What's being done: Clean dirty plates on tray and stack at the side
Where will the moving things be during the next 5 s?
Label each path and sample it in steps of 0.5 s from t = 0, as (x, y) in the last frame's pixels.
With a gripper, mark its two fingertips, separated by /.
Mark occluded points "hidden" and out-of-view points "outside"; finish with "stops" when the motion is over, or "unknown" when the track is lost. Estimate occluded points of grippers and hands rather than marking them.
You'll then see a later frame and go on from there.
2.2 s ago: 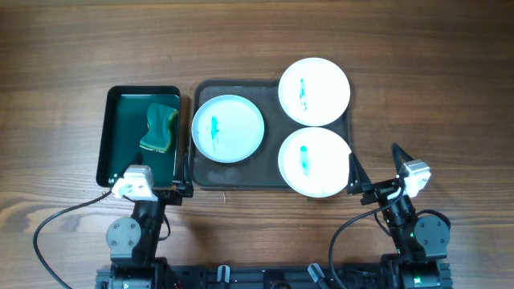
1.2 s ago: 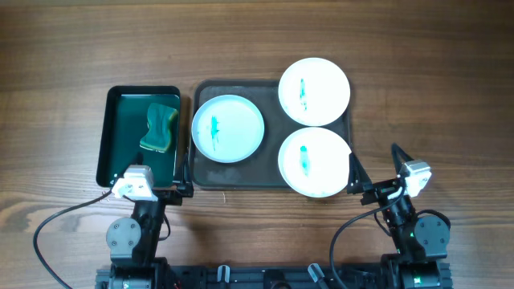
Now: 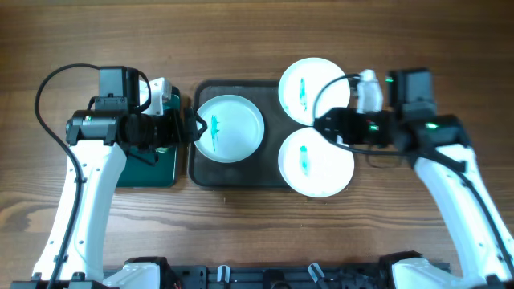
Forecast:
green and yellow sponge: (159, 128) (159, 128) (159, 128) (159, 128) (159, 129) (158, 132) (182, 132) (212, 131) (242, 131) (238, 130) (244, 131)
pale blue plate: (228, 128) (228, 128) (227, 129) (226, 129) (226, 129) (226, 130) (229, 131) (233, 132) stops
robot's left gripper: (168, 134)/(204, 127) (122, 138)/(162, 122) (120, 143)/(158, 127) (147, 125)/(171, 123) (155, 127)/(171, 125) (160, 127)/(160, 127) (206, 106)/(207, 106) (216, 132)/(216, 132) (247, 130)/(247, 130) (234, 133)/(234, 133) (233, 120)/(233, 120)
robot's right gripper: (313, 125)/(336, 125) (261, 120)/(273, 122) (259, 130)/(260, 130) (260, 130)/(260, 130) (260, 130)/(260, 130) (259, 130)/(260, 130) (261, 135)/(261, 135) (266, 134)/(266, 134) stops

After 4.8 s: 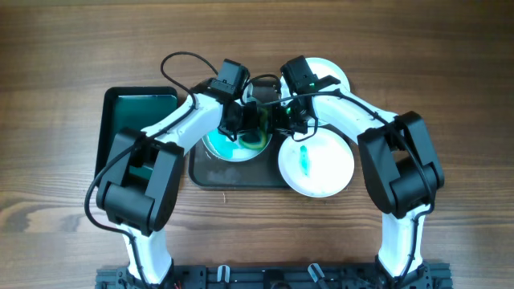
green and yellow sponge: (254, 130) (230, 133) (245, 135) (236, 147) (208, 134) (174, 117) (150, 117) (153, 117) (173, 117) (206, 118) (206, 117)
pale blue plate: (237, 129) (232, 136) (233, 131) (232, 136) (232, 131) (238, 122) (246, 100) (250, 100) (275, 118) (395, 104) (396, 126)
robot's left gripper: (256, 127)/(256, 127) (227, 132)/(227, 132) (221, 122)/(221, 122) (253, 147)/(253, 147) (204, 129)/(204, 129) (162, 107)/(162, 107) (146, 108)/(147, 108) (147, 108)/(147, 108) (175, 108)/(175, 108) (207, 108)/(207, 108) (207, 107)/(208, 107)
robot's right gripper: (269, 132)/(269, 132) (266, 135)/(266, 135) (266, 133)/(266, 133) (265, 135)/(266, 135) (265, 134)/(265, 134) (272, 121)/(273, 121) (278, 97)/(278, 97) (267, 92)/(267, 92) (297, 105)/(297, 105) (437, 128)/(437, 128) (414, 155)/(420, 161)

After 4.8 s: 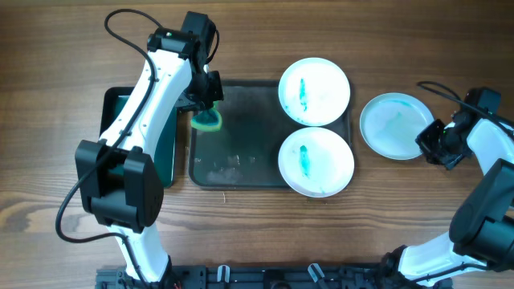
green and yellow sponge: (206, 117) (206, 116) (207, 114) (208, 113) (208, 112) (208, 112) (211, 117) (227, 141) (236, 143) (217, 144) (261, 136)
white plate: (316, 161) (316, 161) (316, 161) (317, 166) (305, 165) (274, 155) (249, 146) (245, 144) (243, 141) (238, 143) (242, 139)
robot's left gripper: (207, 107)/(207, 107) (207, 107)/(207, 107) (208, 104)/(208, 104) (208, 103)/(209, 103) (209, 102)/(209, 102) (209, 102)/(209, 102) (209, 102)/(209, 102) (229, 129)/(229, 129) (261, 143)/(261, 143) (217, 139)/(217, 139) (264, 136)/(264, 136)
robot's right gripper: (423, 151)/(423, 152) (391, 138)/(399, 143) (355, 165)/(361, 167) (352, 169)/(353, 169) (341, 162)/(342, 162) (280, 148)/(281, 148) (282, 155)/(288, 156) (277, 147)/(277, 147) (278, 147)/(278, 147) (272, 147)/(272, 147) (276, 144)/(276, 144)

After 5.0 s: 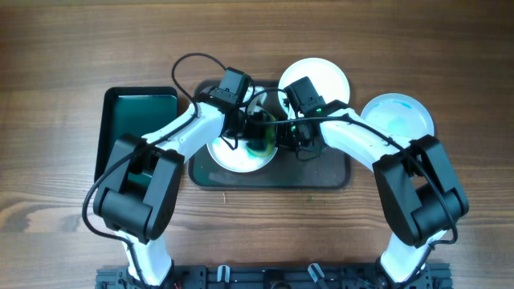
green and yellow sponge: (261, 136) (255, 147) (242, 145) (223, 129) (213, 120) (209, 114) stops
white plate: (242, 139) (239, 147) (237, 147) (239, 142) (253, 140) (273, 130) (267, 138) (262, 146) (247, 151) (255, 147) (290, 107)
robot's left gripper: (264, 136)/(264, 136) (218, 128)/(218, 128) (267, 144)/(267, 144) (209, 130)/(209, 130) (205, 105)/(205, 105) stops
robot's right gripper: (276, 144)/(276, 144) (270, 146)/(270, 146) (273, 145)/(273, 145) (270, 145)/(270, 146) (290, 139)/(290, 139) (307, 126)/(308, 126) (303, 118)/(303, 118) (296, 131)/(296, 131) (276, 157)/(285, 159) (289, 155)/(289, 155) (321, 112)/(321, 112)

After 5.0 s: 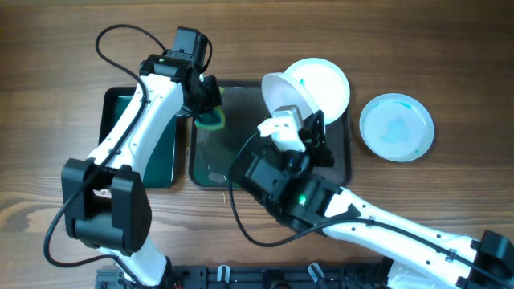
white plate: (290, 107) (294, 104) (312, 118) (410, 114) (395, 126) stops
white plate: (314, 92) (314, 92) (314, 92) (314, 92) (314, 92) (314, 92) (314, 92) (303, 105) (293, 119) (282, 132) (280, 135)
robot's right gripper: (321, 112)/(321, 112) (311, 98)/(311, 98) (357, 114)/(357, 114) (436, 139)/(437, 139) (422, 151)/(423, 151) (376, 96)/(393, 103) (338, 106)/(345, 108) (340, 115)/(344, 117) (322, 143)/(323, 143) (303, 140)/(320, 136) (311, 131)/(315, 130)

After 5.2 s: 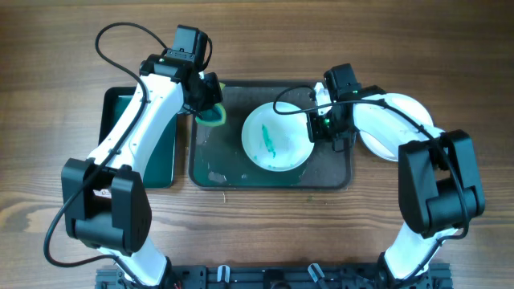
green and yellow sponge: (211, 109) (228, 127) (241, 140) (241, 129) (243, 125) (246, 126) (227, 132) (251, 137) (239, 131) (263, 143) (259, 124)
white plate: (278, 136) (265, 135) (254, 132) (253, 128) (252, 128) (251, 131) (244, 135) (250, 135) (248, 130) (253, 136) (251, 125)
robot's left gripper: (210, 101)/(210, 101) (222, 111)/(222, 111) (242, 136)/(243, 136) (263, 128)/(263, 128) (233, 130)/(233, 130) (269, 122)/(269, 122) (219, 127)/(219, 127) (273, 140)/(273, 140) (237, 118)/(237, 118) (257, 146)/(257, 146) (255, 118)/(255, 118)
robot's right gripper: (311, 137)/(311, 137) (284, 145)/(284, 145) (288, 137)/(288, 137) (288, 134)/(288, 134) (285, 141)/(285, 142) (287, 141)/(287, 141) (281, 141)/(281, 141) (286, 140)/(286, 140) stops

